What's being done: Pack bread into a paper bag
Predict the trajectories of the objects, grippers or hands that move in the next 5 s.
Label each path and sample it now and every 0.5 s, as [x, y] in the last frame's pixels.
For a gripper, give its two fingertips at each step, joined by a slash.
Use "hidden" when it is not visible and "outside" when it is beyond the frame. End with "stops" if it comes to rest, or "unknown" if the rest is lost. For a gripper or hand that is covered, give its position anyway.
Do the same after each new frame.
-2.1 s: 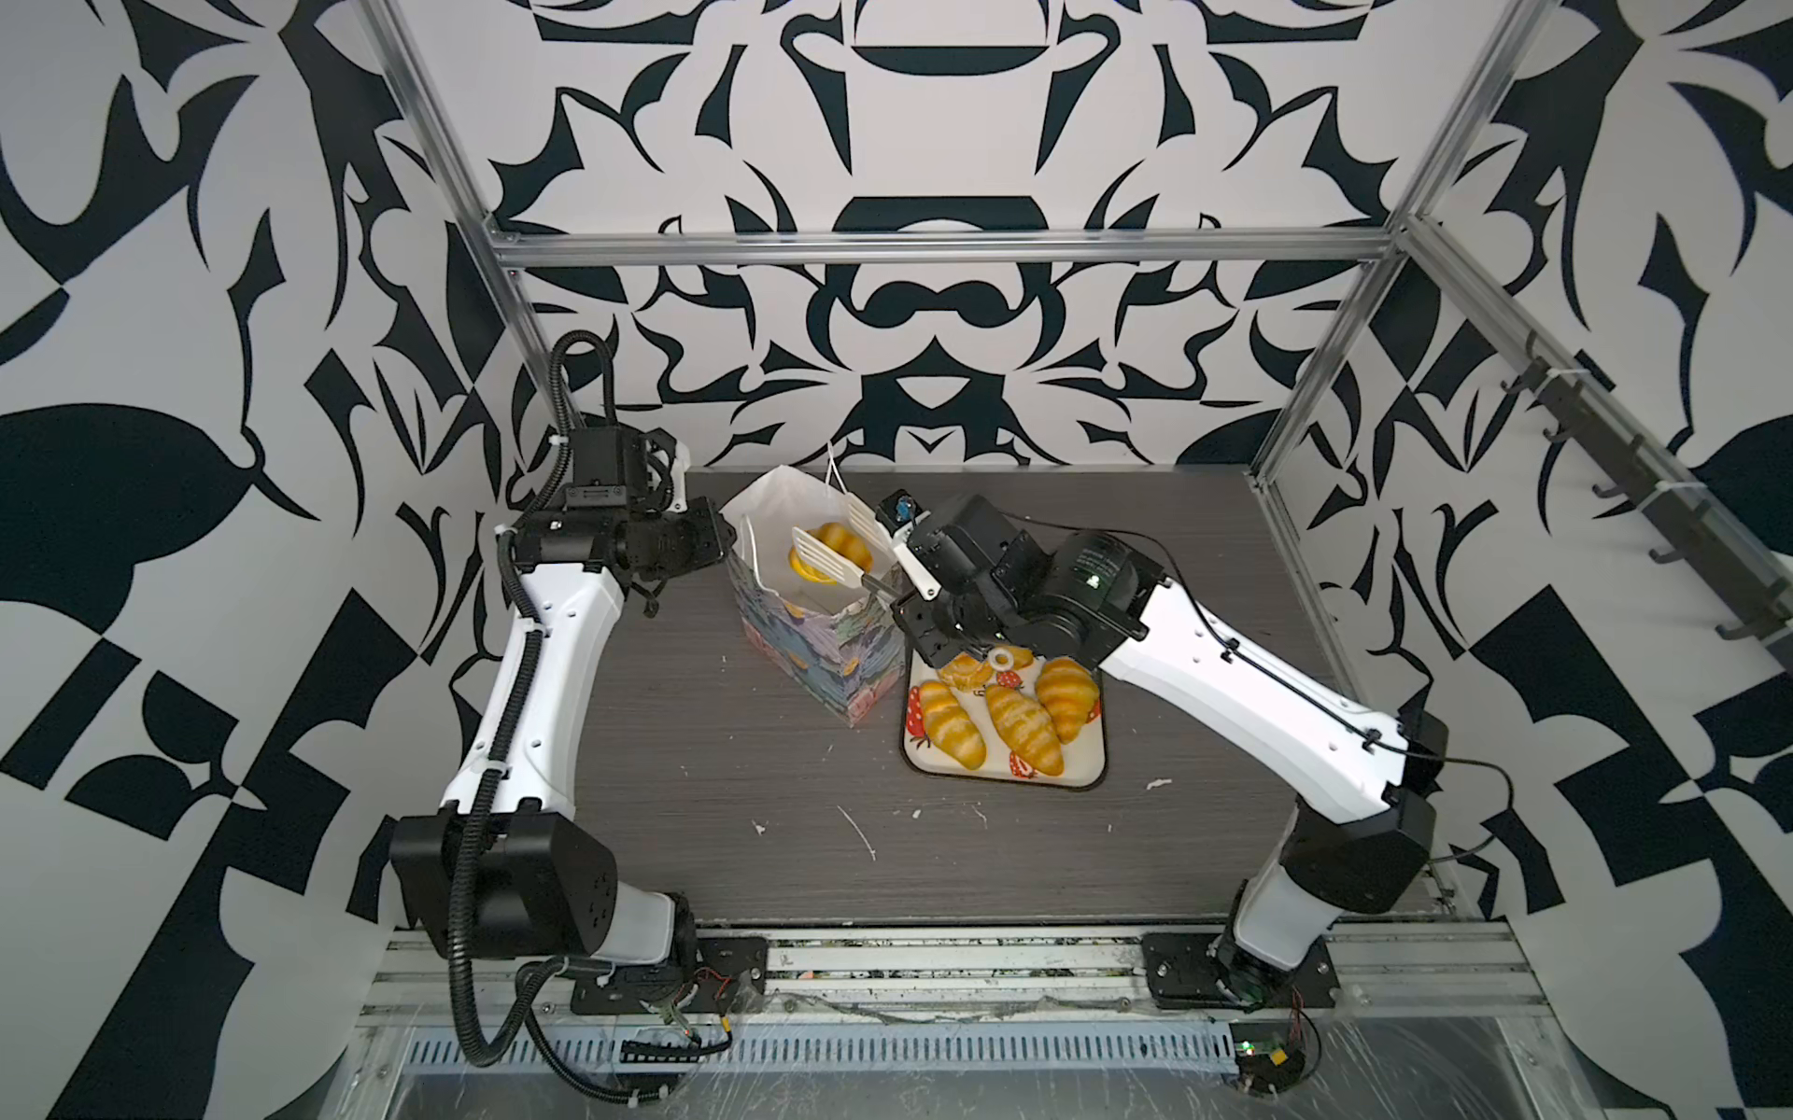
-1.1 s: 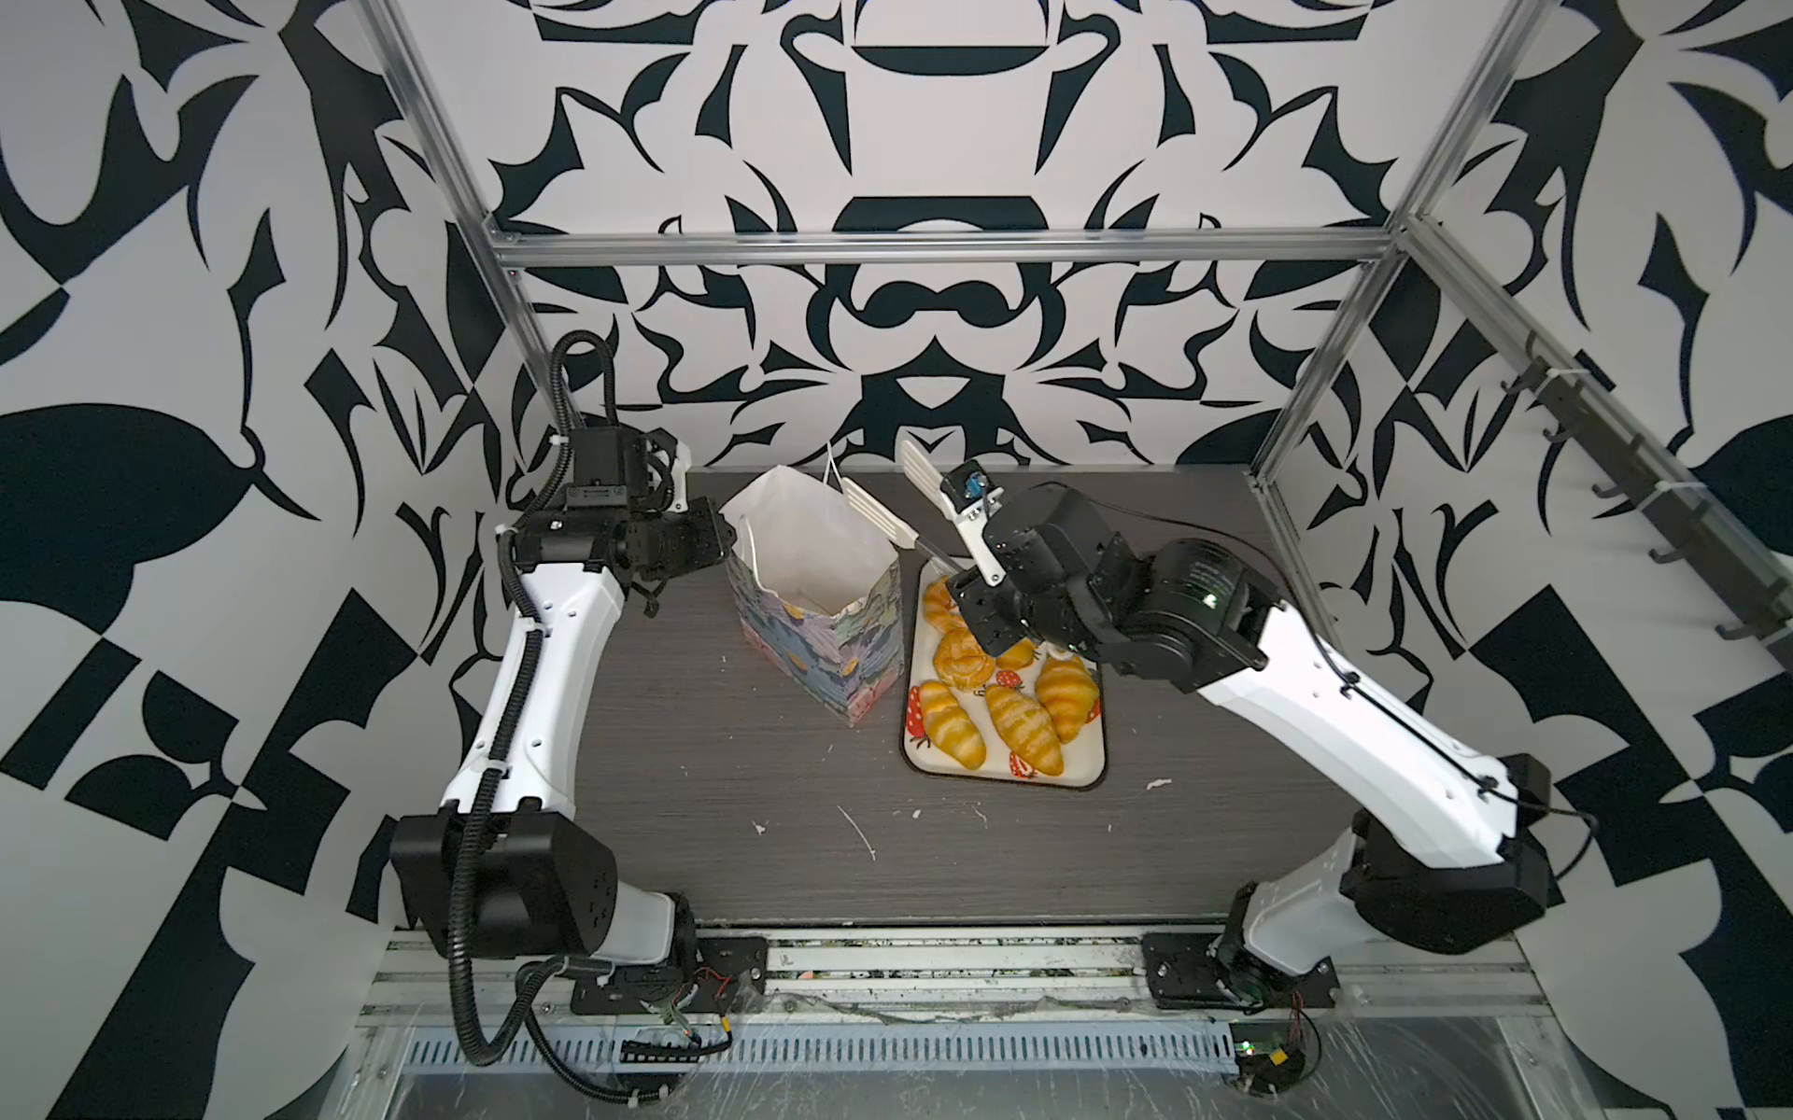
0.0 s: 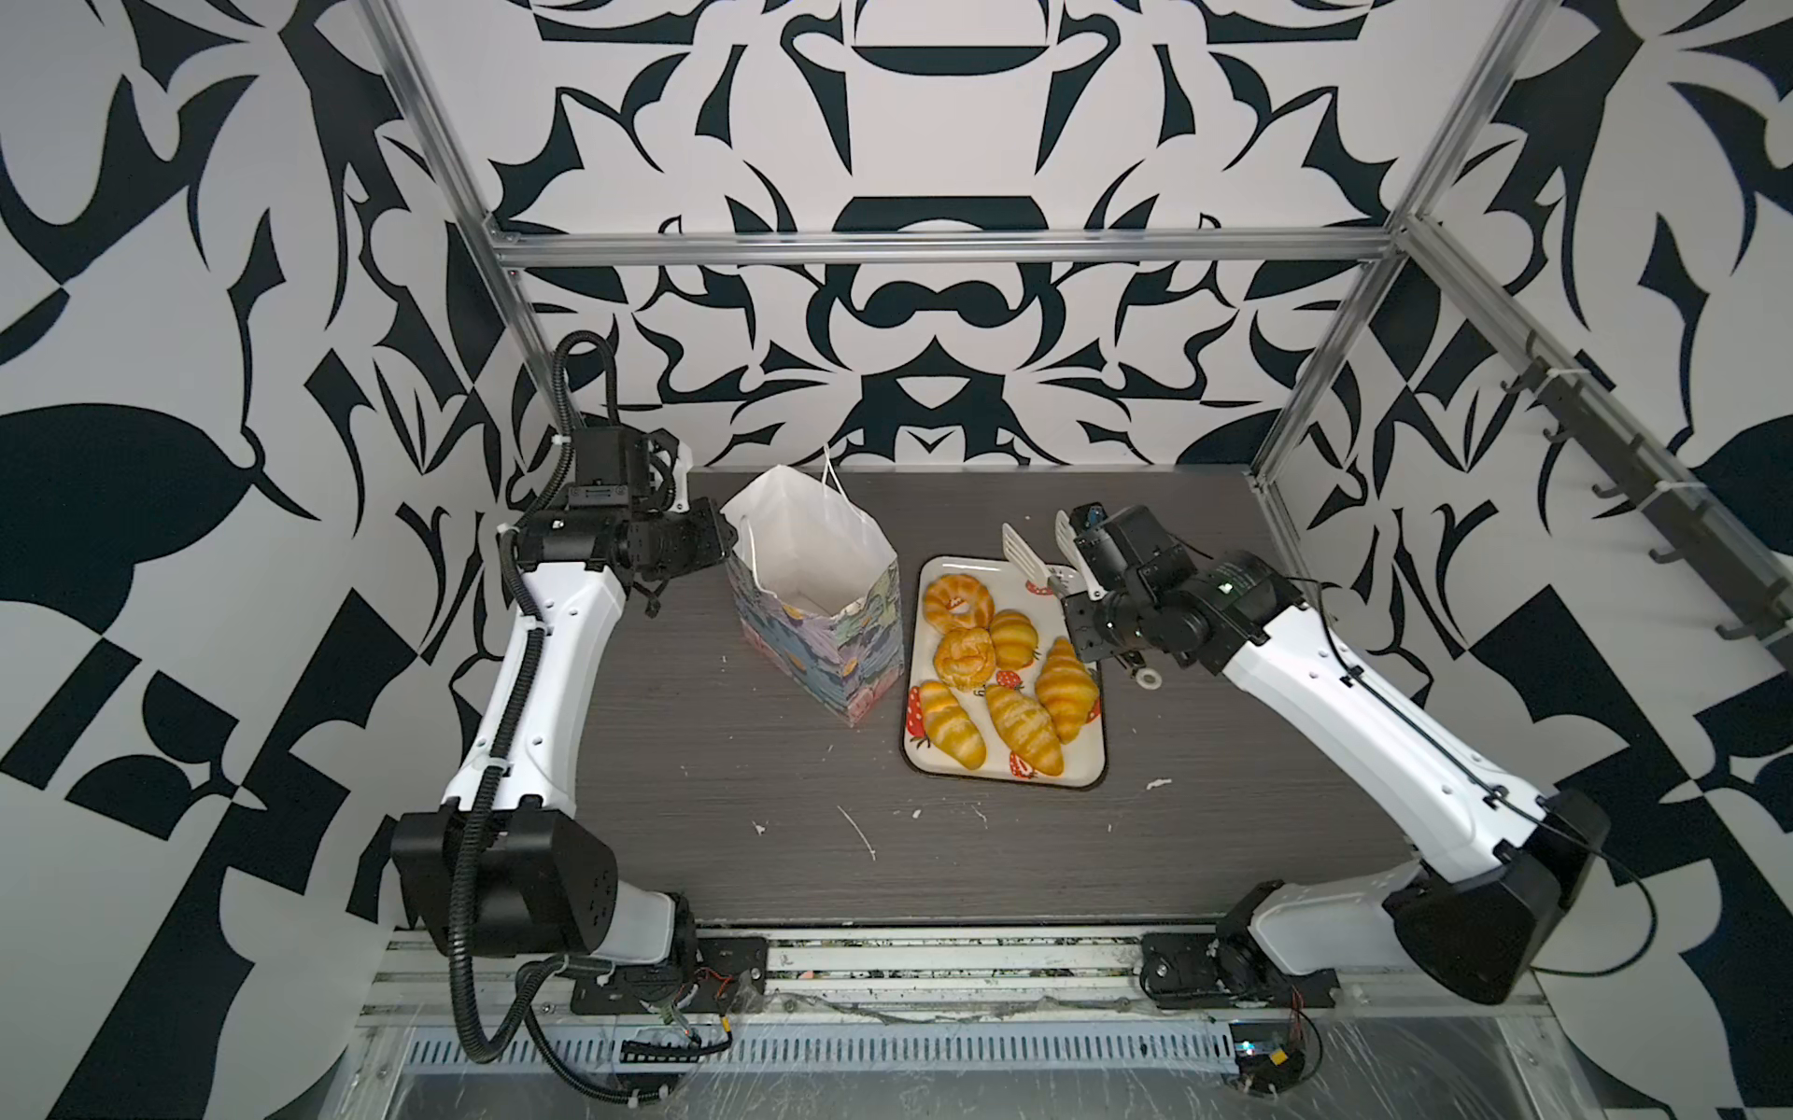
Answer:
small striped bread roll: [1011, 638] [1011, 638] [1011, 638] [1011, 638] [1014, 638] [1014, 638] [1011, 636] [1008, 604] [1001, 554] [923, 522] [858, 538]
right gripper: [1006, 532]/[1059, 515] [1029, 586]/[1061, 570] [1009, 610]/[1039, 596] [1000, 616]/[1031, 602] [995, 619]/[1025, 605] [995, 619]/[1023, 605] [997, 614]/[1022, 600] [998, 579]/[1020, 568] [998, 526]/[1026, 517] [916, 497]/[947, 478] [846, 513]/[877, 491]

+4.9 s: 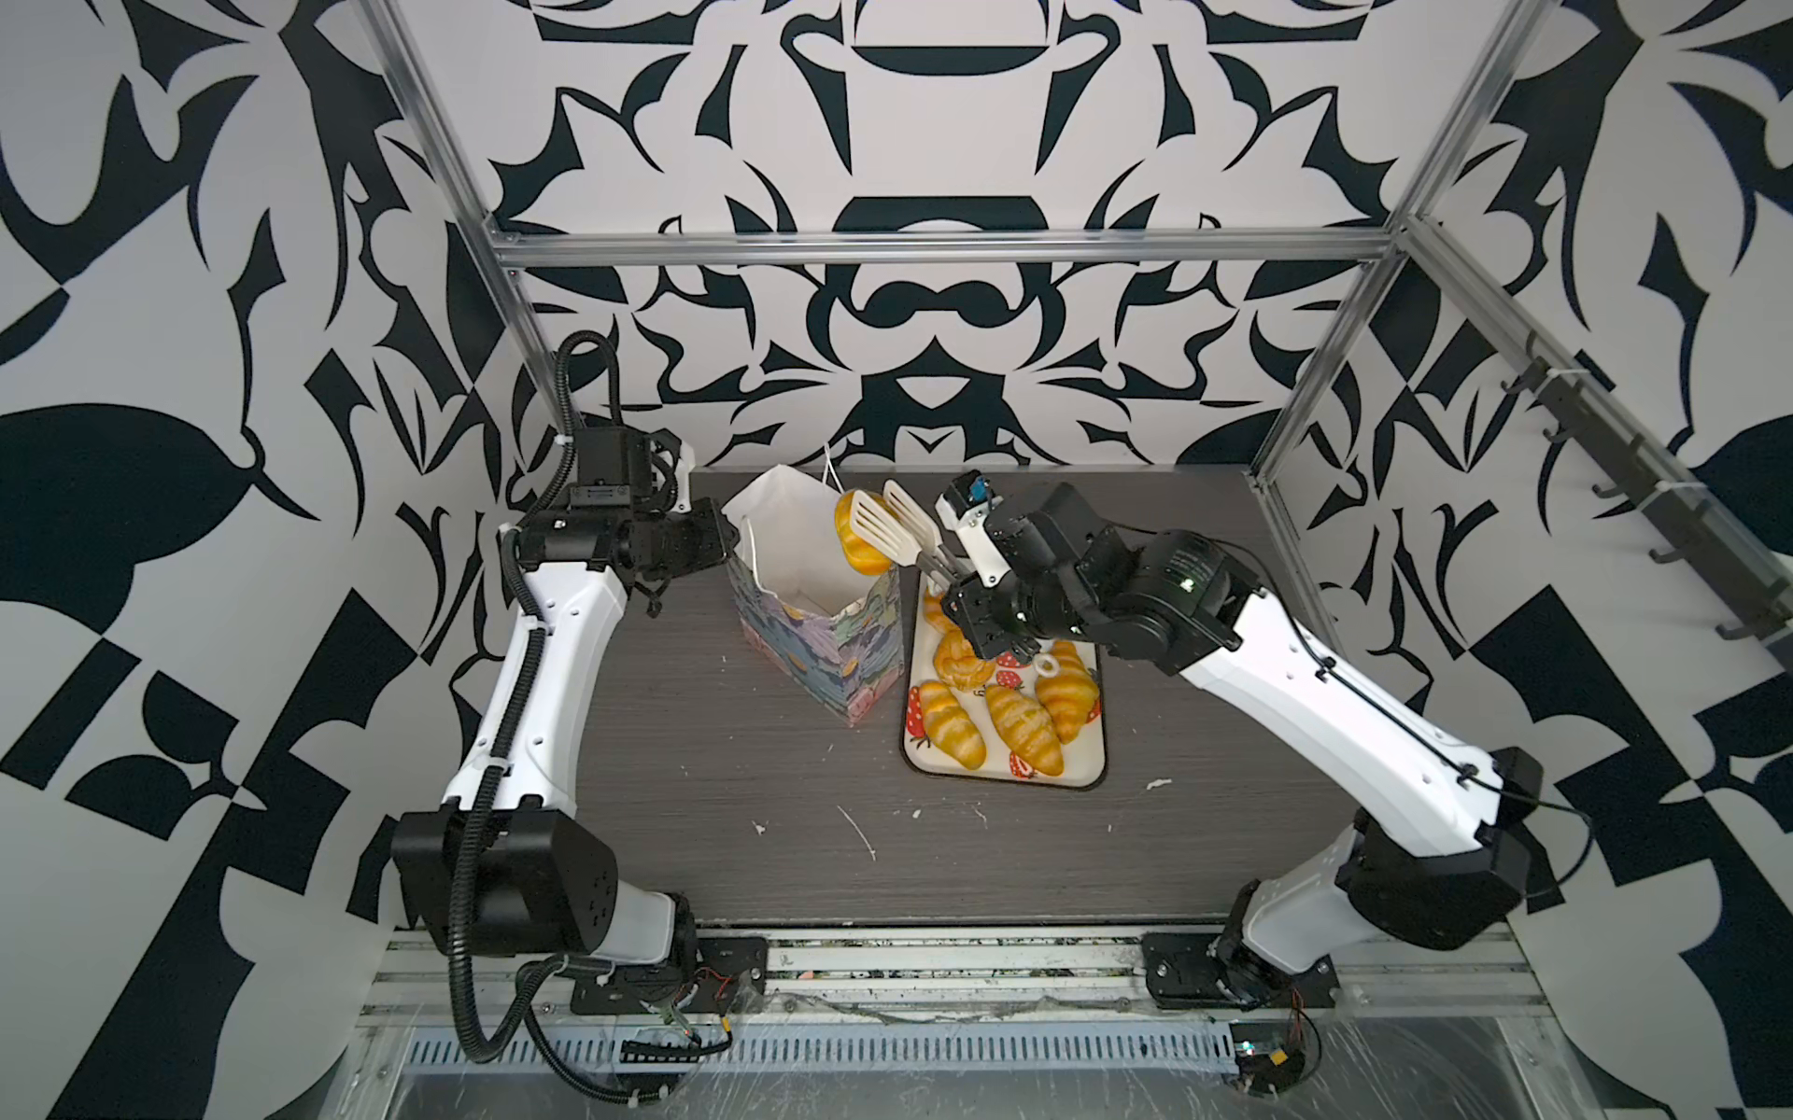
small striped bread roll: [866, 532] [838, 555] [834, 564] [837, 566] [811, 599] stops
right gripper: [855, 507]/[885, 484] [824, 530]/[853, 508] [814, 542]/[846, 517] [810, 545]/[851, 516] [805, 542]/[854, 511] [827, 523]/[878, 491] [915, 502]/[967, 476] [957, 530]/[1007, 509] [965, 588]/[1010, 569] [955, 633]/[1000, 613] [958, 636]/[999, 615]

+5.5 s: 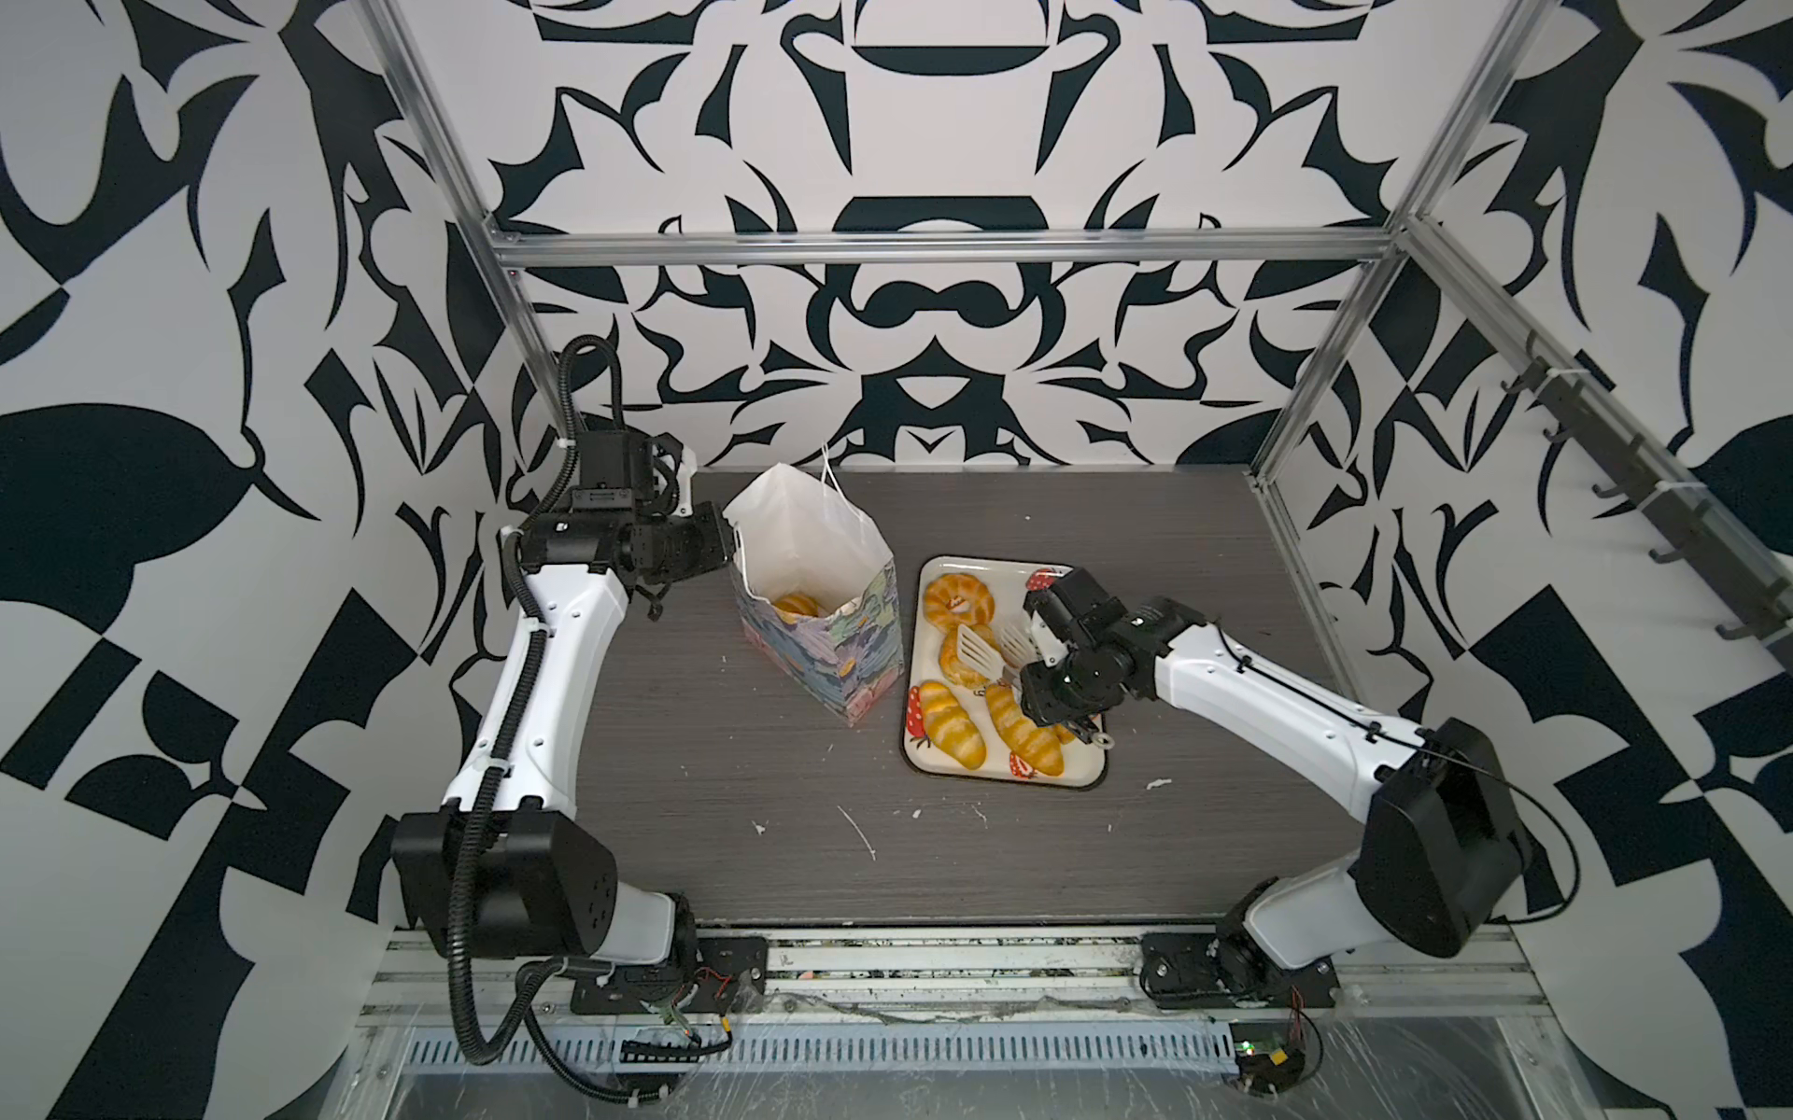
round knotted bun: [969, 655] [981, 647] [983, 647] [983, 647] [983, 647] [995, 630] [1000, 574] [983, 535] [927, 538] [871, 541] [831, 546]
right gripper: [961, 638]/[997, 616] [982, 622]/[1015, 601] [997, 619]/[1021, 601] [997, 624]/[1023, 610] [1003, 627]/[1023, 610] [1014, 608]/[1031, 596] [1025, 552]/[1037, 538] [1009, 512]/[1023, 498] [950, 513]/[964, 498] [892, 515]/[906, 498] [850, 517]/[864, 500]

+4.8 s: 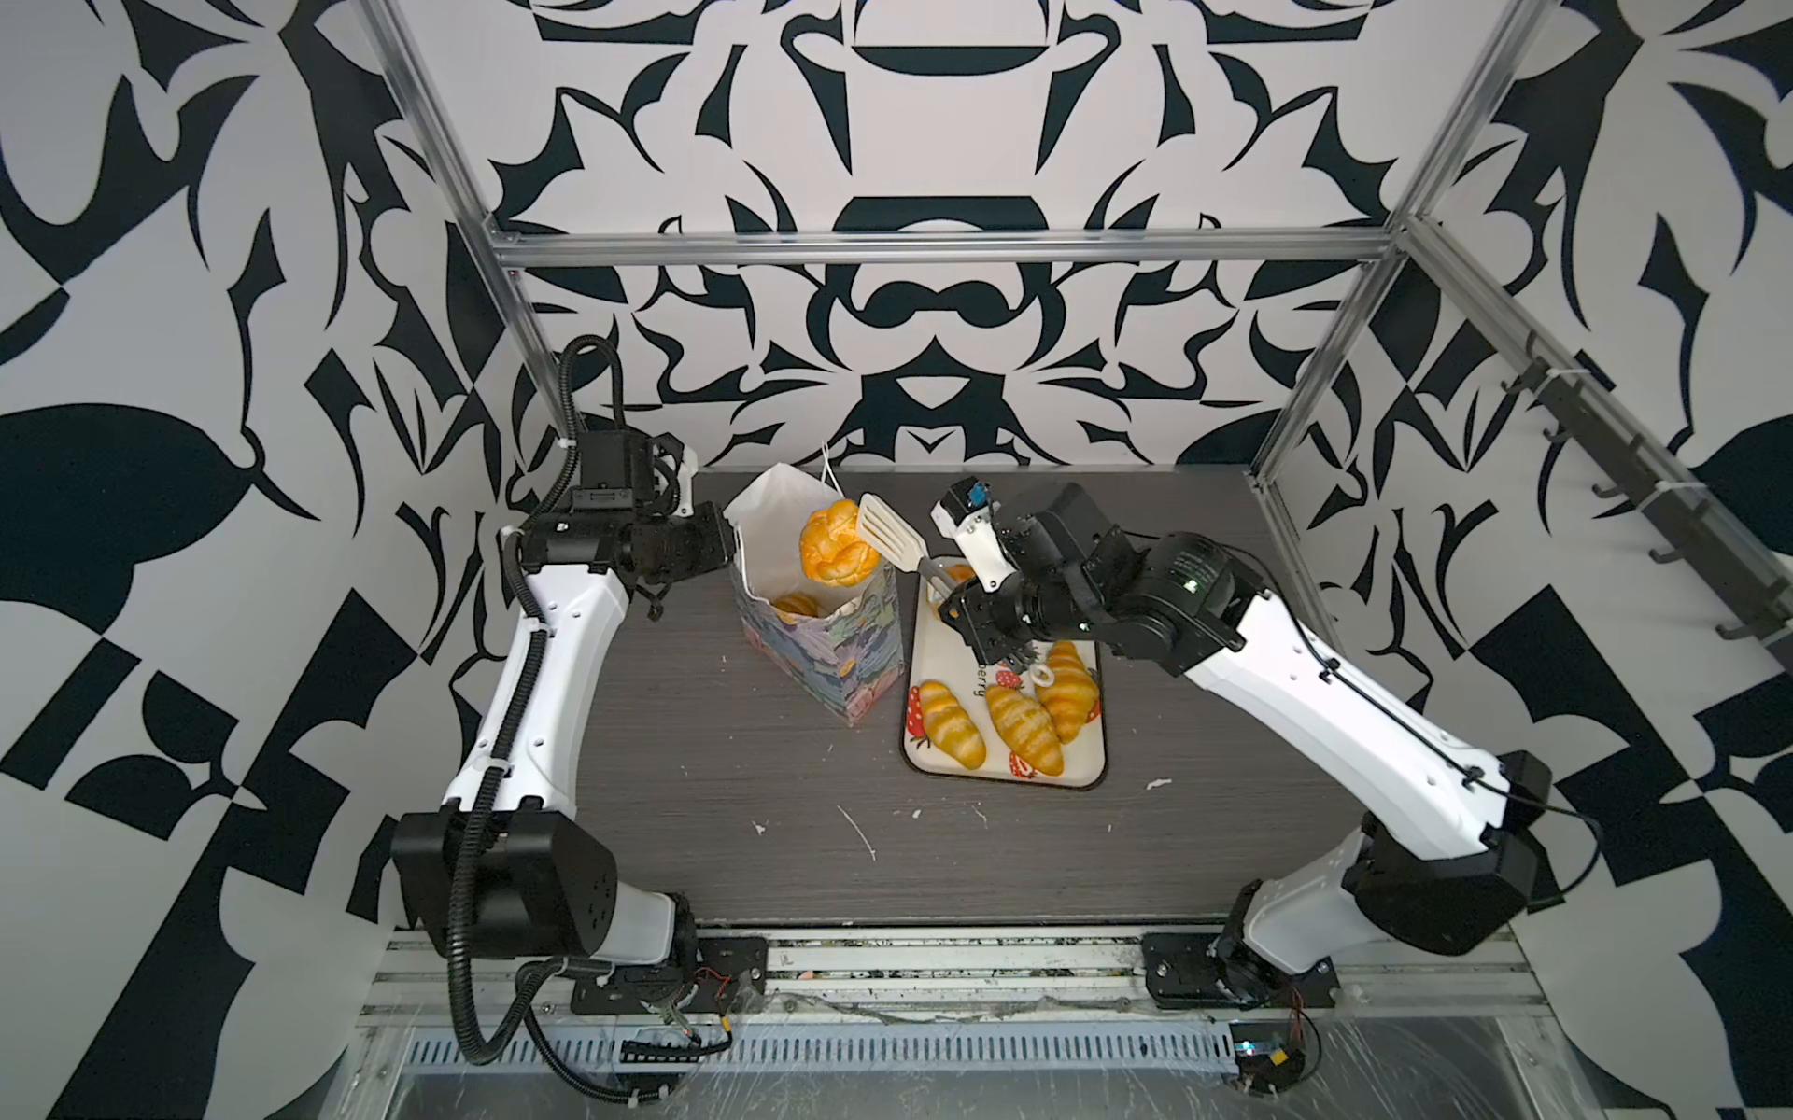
round knotted bun: [838, 543] [821, 550] [814, 556] [812, 557] [824, 580] [824, 601] stops
right gripper: [857, 515]/[871, 498] [839, 520]/[853, 503] [830, 523]/[844, 506] [829, 526]/[843, 507] [825, 531]/[843, 509] [824, 530]/[843, 507] [877, 505]/[899, 484] [943, 474]/[969, 456] [990, 479]/[1014, 460] [998, 514]/[1022, 497] [990, 540]/[1017, 528]

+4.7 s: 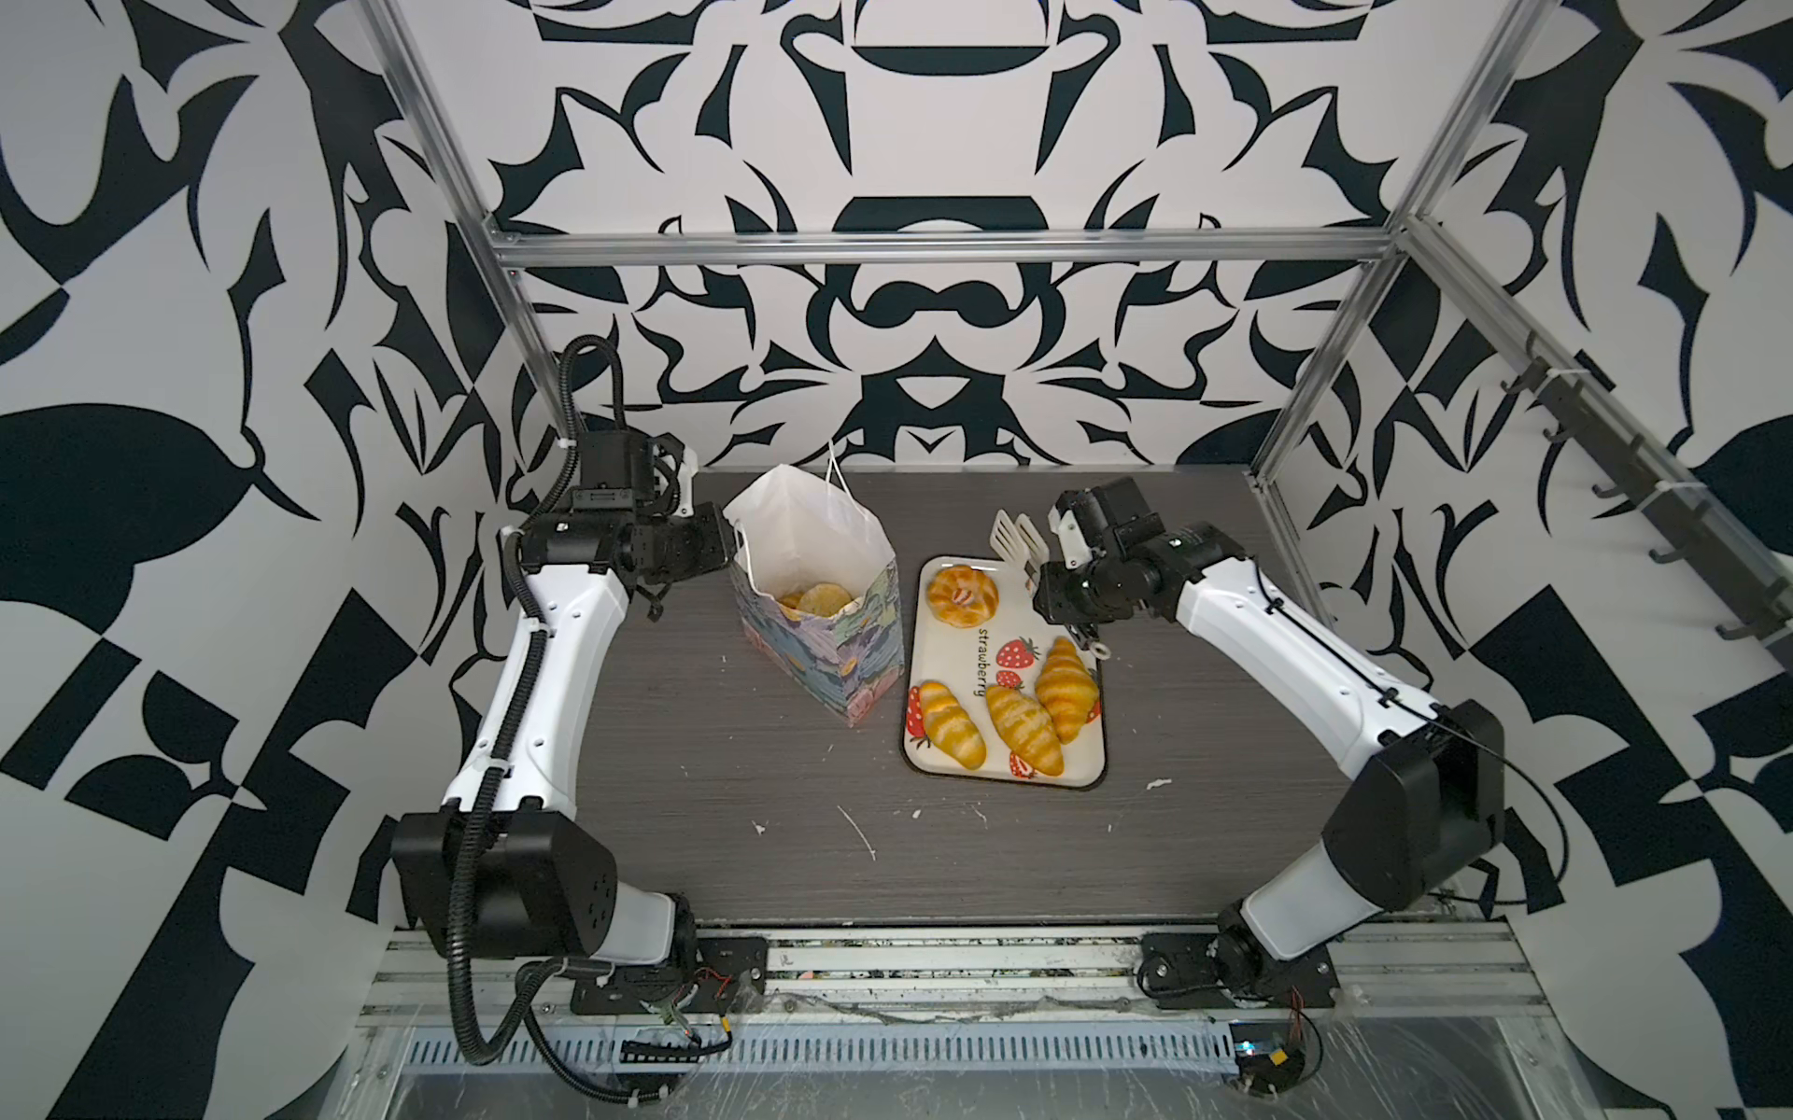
ring-shaped bread: [961, 596] [961, 596] [961, 596] [961, 596] [961, 596] [961, 596] [968, 578] [975, 541] [966, 505] [930, 501] [888, 510]
right gripper: [995, 529]/[1020, 515] [987, 548]/[1015, 537] [981, 568]/[1011, 560] [975, 582]/[1003, 574] [975, 582]/[1000, 574] [981, 580]/[1000, 570] [990, 560]/[1007, 547] [999, 521]/[1015, 505] [993, 483]/[1009, 464] [955, 474]/[972, 457] [915, 478]/[932, 461]

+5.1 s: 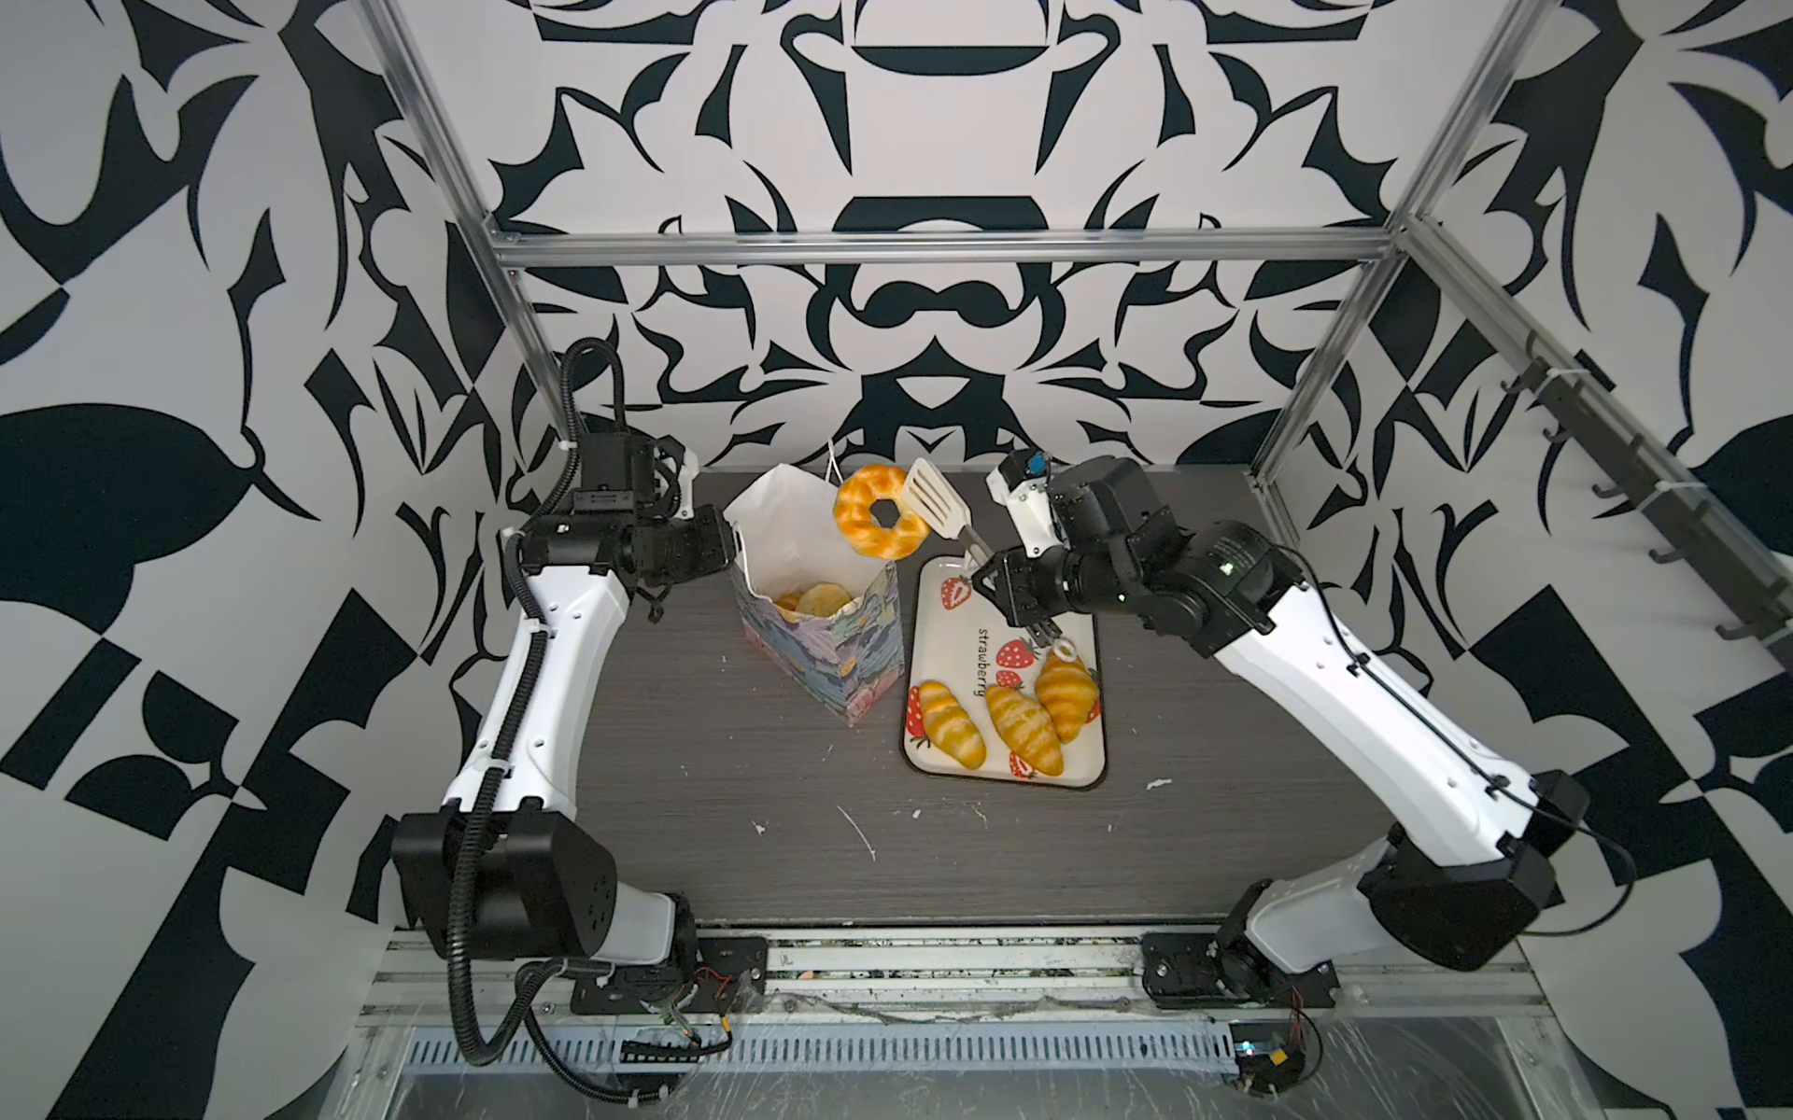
ring-shaped bread: [880, 512] [843, 539] [819, 554] [822, 560] [815, 575] [813, 592] stops
right gripper: [908, 479]/[924, 462] [864, 503]/[881, 485] [836, 518]/[853, 498] [835, 522]/[852, 502] [833, 519]/[857, 499] [846, 502]/[875, 482] [881, 479]/[914, 459] [931, 500]/[965, 478] [961, 533]/[993, 515] [967, 594]/[1000, 577] [972, 647]/[1006, 633]

